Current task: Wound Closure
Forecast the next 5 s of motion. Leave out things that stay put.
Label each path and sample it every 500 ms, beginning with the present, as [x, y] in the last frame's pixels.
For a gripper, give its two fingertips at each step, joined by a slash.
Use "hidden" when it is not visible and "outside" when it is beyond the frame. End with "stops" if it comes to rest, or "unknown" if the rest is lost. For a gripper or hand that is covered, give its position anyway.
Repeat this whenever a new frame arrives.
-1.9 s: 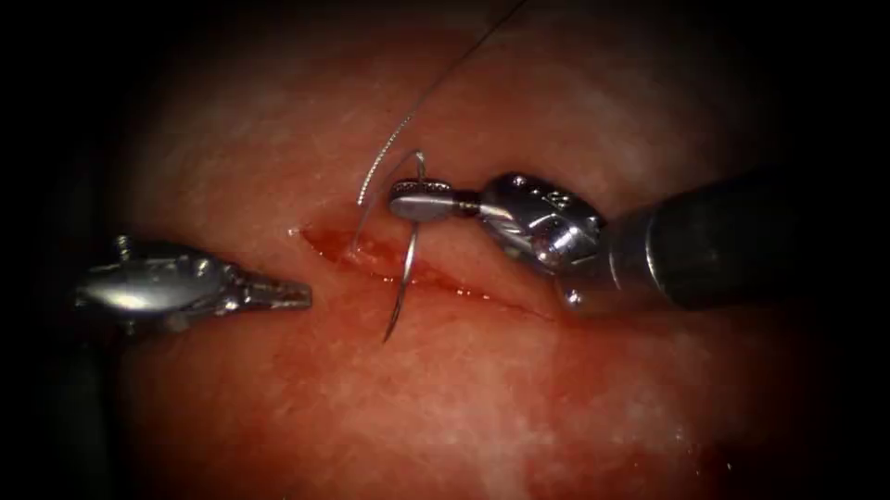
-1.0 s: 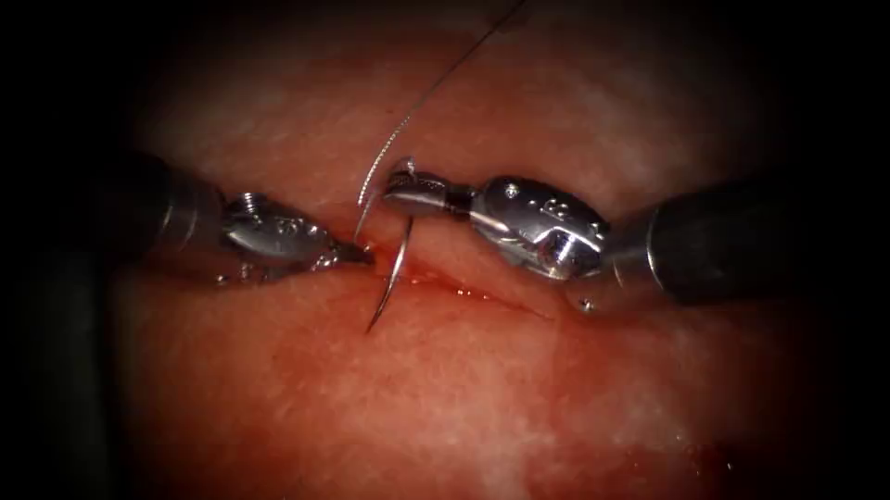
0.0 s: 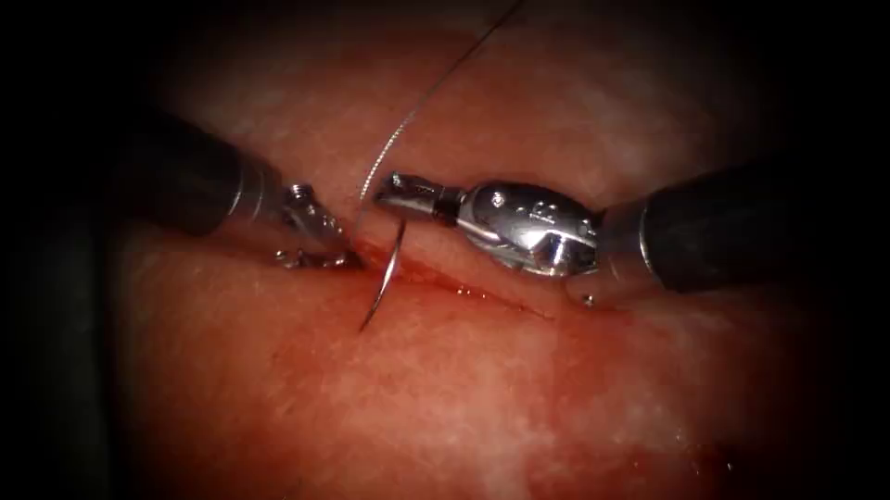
curved suture needle: [394, 251] [397, 235] [375, 228] [365, 239] [370, 236] [373, 235] [371, 232] [359, 233] stops
thin suture thread: [389, 144] [387, 149] [384, 162] [387, 172] [394, 169] [398, 167] [398, 160] [395, 161] [396, 157] stops
left gripper: [363, 262]/[359, 269] [355, 272]/[351, 280] [350, 284]/[346, 291] [341, 307]/[336, 313] [335, 365]/[330, 371] [331, 374]/[327, 381] [327, 354]/[323, 361] [324, 349]/[320, 356] [325, 339]/[321, 346] [327, 328]/[322, 337] [327, 326]/[323, 334]
right gripper: [382, 181]/[375, 196] [388, 166]/[381, 182] [365, 156]/[359, 171] [348, 170]/[342, 189] [350, 171]/[345, 191] [355, 169]/[349, 189] [357, 165]/[350, 185] [343, 168]/[337, 189] [346, 165]/[340, 184] [349, 162]/[343, 180] [349, 158]/[343, 175]

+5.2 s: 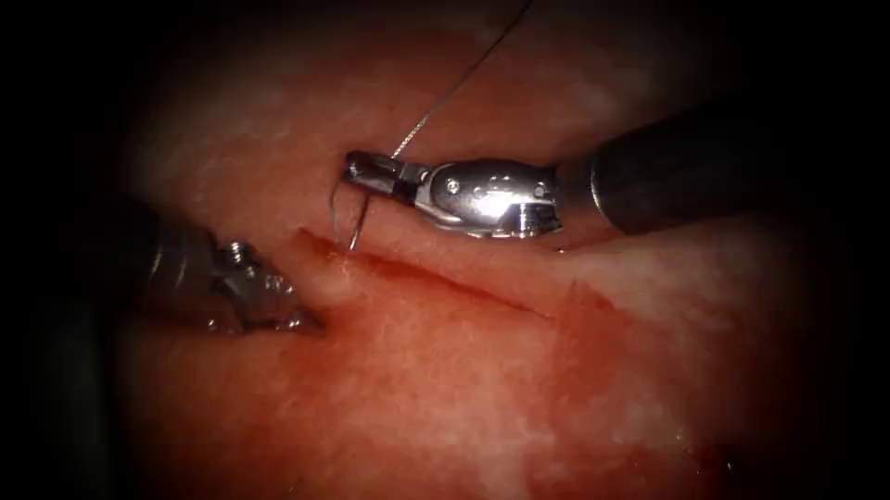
curved suture needle: [355, 233] [352, 233] [342, 233] [338, 234] [327, 241] [306, 253] [322, 256] [338, 260] [345, 262] [349, 270] [336, 281]
thin suture thread: [398, 151] [396, 151] [393, 154] [391, 155] [385, 161] [375, 175] [380, 168] [385, 161] [383, 166] [379, 179] [379, 187]
left gripper: [327, 326]/[323, 333] [327, 326]/[323, 333] [316, 324]/[312, 331] [314, 324]/[310, 331] [303, 326]/[298, 333] [277, 329]/[273, 335] [282, 292]/[277, 325] [288, 256]/[281, 315] [319, 288]/[310, 332] [340, 292]/[335, 310] [339, 290]/[332, 306]
right gripper: [349, 157]/[343, 174] [345, 156]/[339, 174] [335, 161]/[328, 179] [330, 165]/[322, 182] [317, 184]/[310, 199] [289, 222]/[284, 235] [351, 210]/[340, 238] [413, 197]/[396, 242] [409, 195]/[392, 241] [404, 200]/[386, 245] [403, 203]/[385, 249]

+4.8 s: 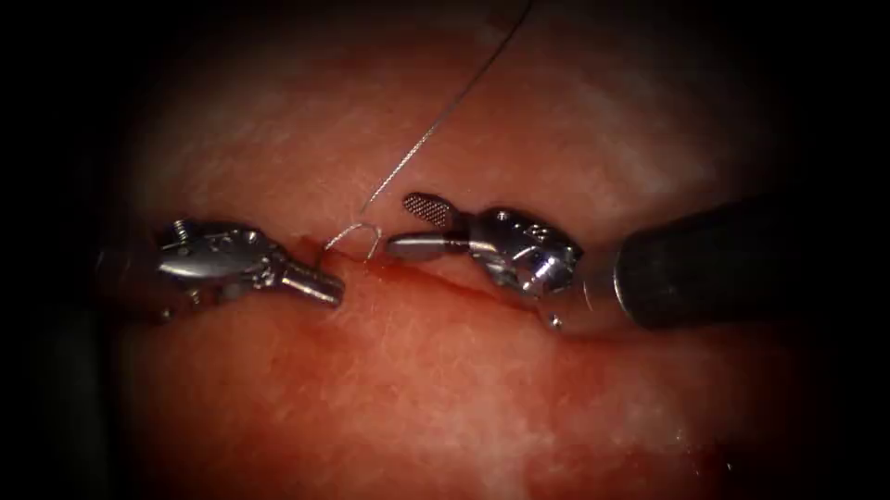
curved suture needle: [348, 278] [317, 284] [282, 279] [253, 299] [242, 311] [231, 276] [218, 253] [195, 206] [175, 172] [156, 139] [176, 144]
thin suture thread: [377, 190] [384, 180] [400, 154] [396, 157] [378, 168] [359, 203] [339, 239] [312, 279] [309, 265] [307, 250] [295, 281]
left gripper: [343, 286]/[338, 303] [329, 290]/[322, 306] [305, 274]/[299, 287] [273, 296]/[266, 317] [253, 321]/[245, 343] [230, 297]/[224, 329] [215, 283]/[210, 315] [194, 236]/[191, 261] [173, 200]/[172, 224] [153, 164]/[153, 187] [176, 171]/[178, 194]
right gripper: [403, 201]/[385, 247] [402, 206]/[384, 251] [400, 212]/[384, 258] [377, 243]/[362, 301] [316, 262]/[299, 324] [318, 274]/[306, 313] [297, 330]/[293, 342] [281, 373]/[278, 387] [291, 334]/[287, 346] [301, 295]/[297, 305] [273, 376]/[269, 390]

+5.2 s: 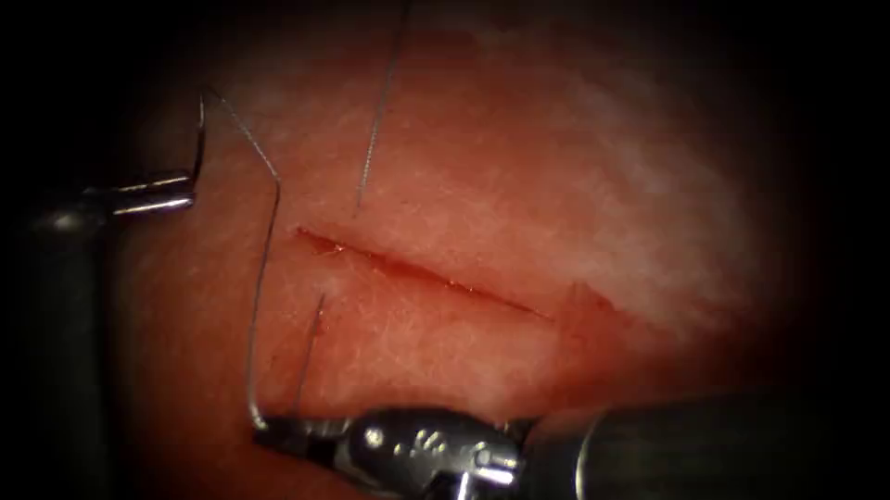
curved suture needle: [188, 150] [167, 138] [169, 138] [177, 138] [185, 137] [187, 134] [188, 134] [193, 135] [200, 136] stops
thin suture thread: [289, 299] [285, 270] [279, 258] [267, 277] [253, 302] [242, 308] [239, 307] [238, 322] [237, 345] [235, 348] [231, 338]
left gripper: [189, 178]/[192, 201] [161, 153]/[163, 175] [167, 156]/[167, 177] [176, 163]/[176, 184] [183, 170]/[184, 189] [184, 171]/[185, 191] [185, 173]/[185, 193] [190, 177]/[190, 197] [196, 179]/[196, 200] [200, 182]/[200, 203] [201, 184]/[203, 205]
right gripper: [259, 421]/[254, 436] [329, 299]/[308, 361] [308, 276]/[298, 300] [293, 318]/[285, 341] [285, 370]/[274, 406] [325, 334]/[304, 394] [335, 276]/[311, 343] [315, 299]/[291, 368] [301, 359]/[275, 441] [300, 351]/[280, 412] [306, 298]/[299, 316]

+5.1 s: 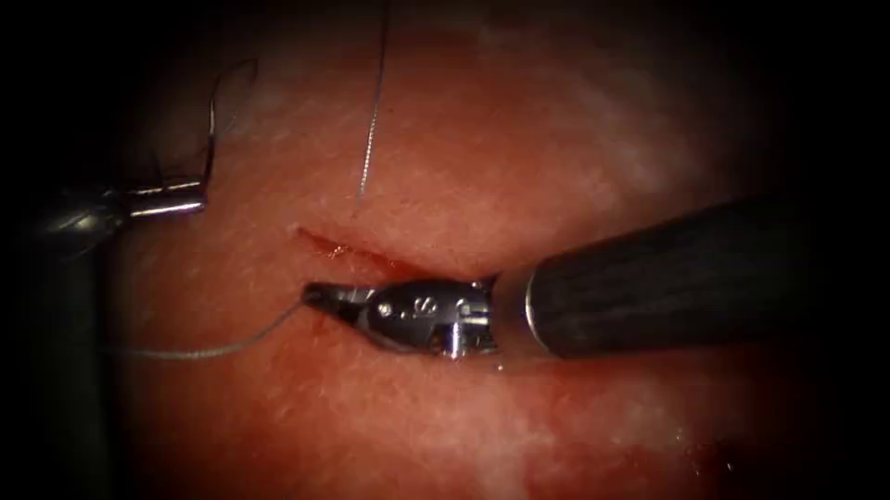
thin suture thread: [231, 336] [247, 349] [262, 362] [278, 375] [272, 366] [266, 356] [314, 340] [309, 337] [309, 337] [298, 322] [314, 333]
right gripper: [307, 287]/[303, 297] [319, 284]/[308, 313] [331, 280]/[313, 329] [342, 276]/[318, 344] [331, 291]/[315, 334] [319, 305]/[312, 324] [278, 464]/[274, 479] [317, 361]/[296, 440] [327, 275]/[307, 344] [305, 306]/[300, 319] [260, 443]/[257, 458]

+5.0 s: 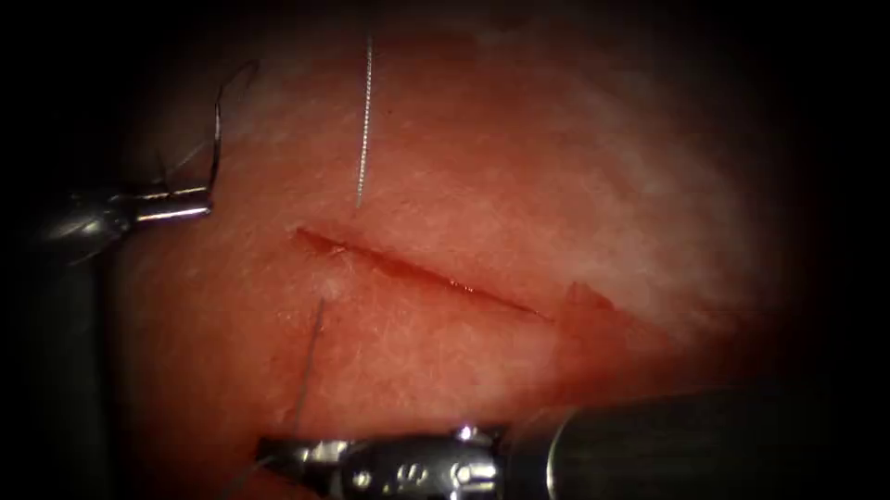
right gripper: [260, 443]/[257, 458] [298, 362]/[278, 443] [328, 276]/[308, 344] [313, 287]/[306, 309] [301, 396]/[297, 409] [311, 375]/[295, 433] [316, 344]/[298, 405] [313, 329]/[304, 359] [315, 321]/[306, 347] [322, 326]/[304, 384] [327, 329]/[303, 407]

